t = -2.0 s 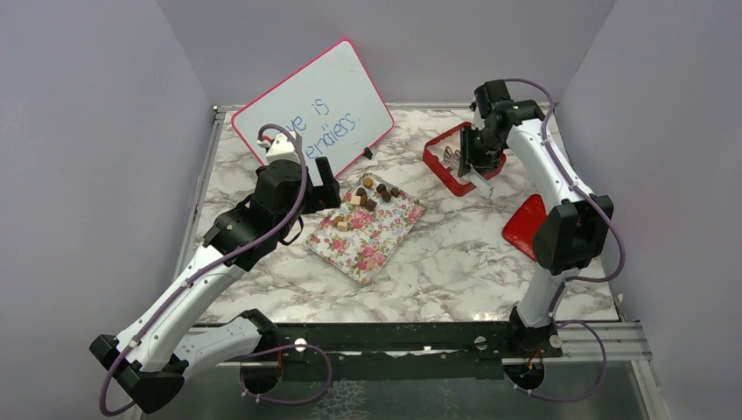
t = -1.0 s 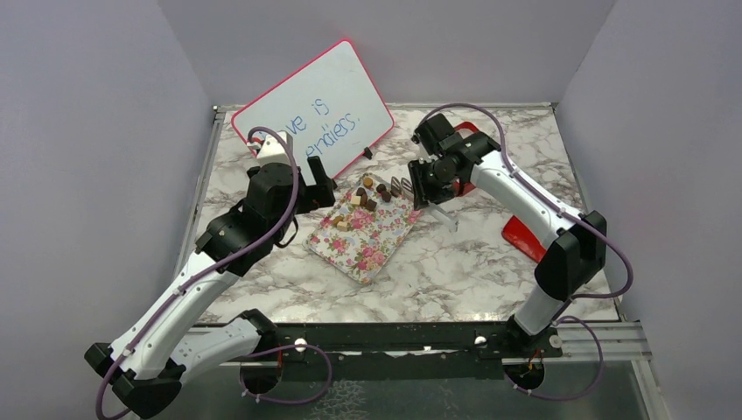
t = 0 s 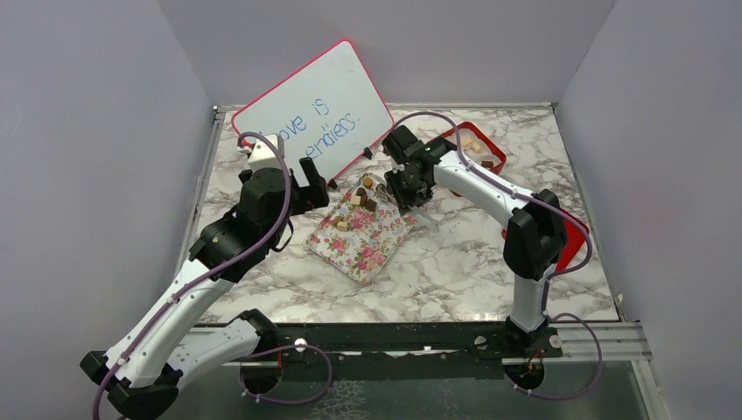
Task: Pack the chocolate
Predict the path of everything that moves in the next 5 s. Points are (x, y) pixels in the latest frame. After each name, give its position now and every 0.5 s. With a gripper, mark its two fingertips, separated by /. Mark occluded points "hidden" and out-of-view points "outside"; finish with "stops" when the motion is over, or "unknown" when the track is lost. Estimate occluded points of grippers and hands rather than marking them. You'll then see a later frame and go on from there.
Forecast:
metal tongs: (408, 208) (408, 208) (413, 203) (424, 189) (458, 179) (476, 178) (475, 183) (475, 183) (475, 183) (486, 191) (486, 217)
brown chocolate piece: (386, 196) (386, 195) (391, 187) (402, 171) hidden (460, 160) stops
robot's right gripper: (403, 212)/(413, 208) (405, 215)/(414, 210) (403, 211)/(412, 208) (416, 192)/(425, 190) (455, 181)/(464, 181) (470, 183)/(480, 183) (470, 188)/(480, 188) (469, 189)/(481, 189) (469, 190)/(482, 190) (479, 195)/(491, 196) (479, 227)/(491, 229)

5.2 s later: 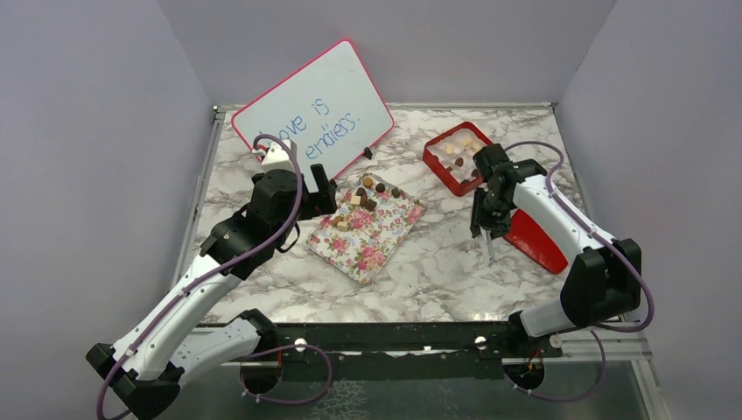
metal tongs: (486, 227) (471, 257) (468, 261) stops
red square lid: (538, 232) (538, 232) (538, 232) (538, 232) (538, 232) (537, 232) (537, 232) (541, 231) (538, 204) (488, 190) (445, 193)
robot's left gripper: (296, 194)/(333, 188) (297, 194)/(335, 189) (299, 194)/(336, 190) (300, 194)/(337, 191) (304, 197)/(341, 195) (302, 199)/(339, 197) (306, 201)/(343, 199) (307, 198)/(344, 198) (326, 186)/(357, 207) (363, 180)/(376, 212) (395, 158)/(399, 193)
robot's right gripper: (475, 235)/(488, 238) (464, 260)/(478, 262) (456, 257)/(479, 262) (467, 223)/(486, 228) (509, 209)/(517, 213) (509, 209)/(516, 213) (510, 211)/(514, 214) (516, 213)/(516, 213) (529, 179)/(529, 179) (468, 173)/(468, 173) (413, 200)/(413, 200)

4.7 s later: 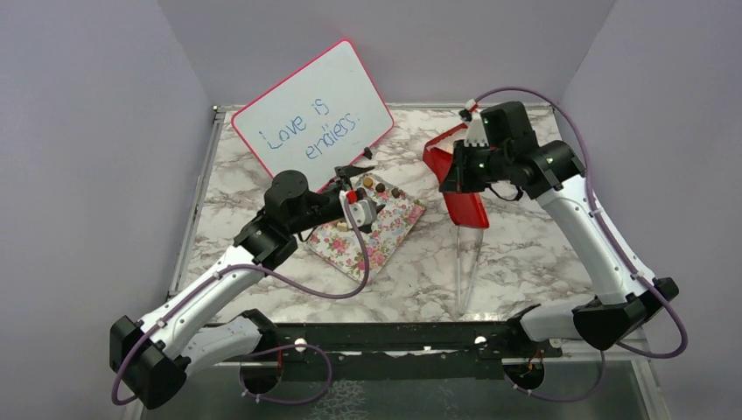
red square lid: (459, 189) (435, 196) (416, 193) (407, 175) (400, 147) (390, 135) (407, 98) (409, 86) (423, 71) (445, 87) (460, 112)
robot's left gripper: (376, 169)/(385, 204) (401, 163)/(401, 198) (408, 179)/(405, 199) (405, 175)/(405, 179) (388, 155)/(391, 158) (377, 115)/(379, 115) (376, 79)/(377, 78) (365, 72)/(365, 69) (339, 99)/(351, 76) (326, 105)/(358, 95) (351, 97)/(379, 93)
robot's right gripper: (441, 188)/(441, 188) (406, 207)/(406, 207) (404, 202)/(404, 202) (410, 183)/(425, 164) (395, 136)/(425, 117) (429, 125)/(457, 129) (426, 137)/(432, 153) (434, 124)/(434, 125) (440, 109)/(440, 111) (450, 111)/(451, 114) (458, 131)/(459, 133)

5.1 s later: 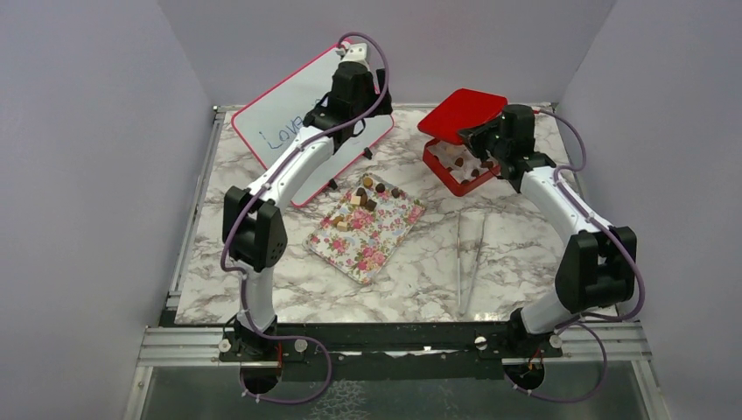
red square lid: (463, 117) (463, 130) (461, 138) (461, 144) (461, 150) (461, 150) (461, 149) (461, 149) (463, 153) stops
robot's left gripper: (362, 100)/(389, 98) (404, 125)/(424, 125) (417, 127)/(433, 126) (421, 130)/(434, 129) (422, 134)/(433, 133) (425, 140)/(435, 140) (418, 133)/(438, 135) (427, 131)/(444, 135) (442, 139)/(453, 144) (442, 141)/(453, 147) (440, 134)/(450, 136)
robot's right gripper: (461, 133)/(462, 136) (459, 141)/(460, 144) (458, 149)/(459, 152) (459, 155)/(459, 157) (459, 163)/(461, 171) (464, 180)/(467, 193) (470, 167)/(484, 192) (481, 167)/(497, 191) (477, 168)/(490, 189) (474, 179)/(479, 187) (474, 183)/(476, 186)

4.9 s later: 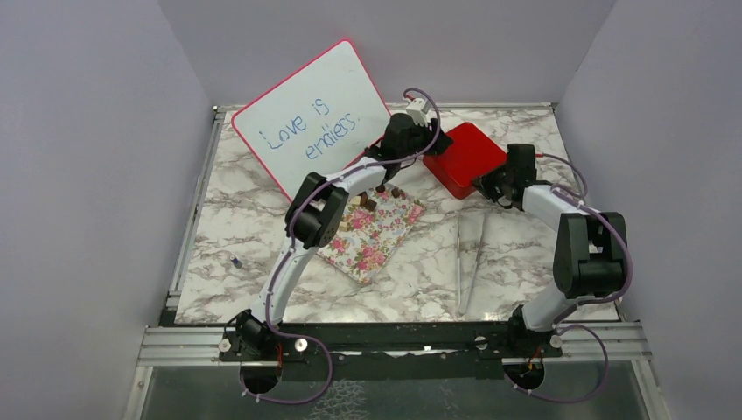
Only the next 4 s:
robot's left gripper: (439, 137)/(450, 140) (438, 145)/(445, 145) (435, 146)/(442, 147) (434, 145)/(442, 146) (434, 145)/(441, 146) (423, 128)/(439, 128) (386, 130)/(418, 134) (335, 161)/(370, 167) (320, 186)/(354, 192)
robot's right gripper: (474, 183)/(476, 186) (476, 179)/(481, 186) (496, 150)/(496, 150) (497, 157)/(497, 157) (503, 157)/(503, 157) (503, 138)/(507, 140) (486, 166)/(517, 177) (488, 187)/(519, 189) (477, 206)/(504, 210)

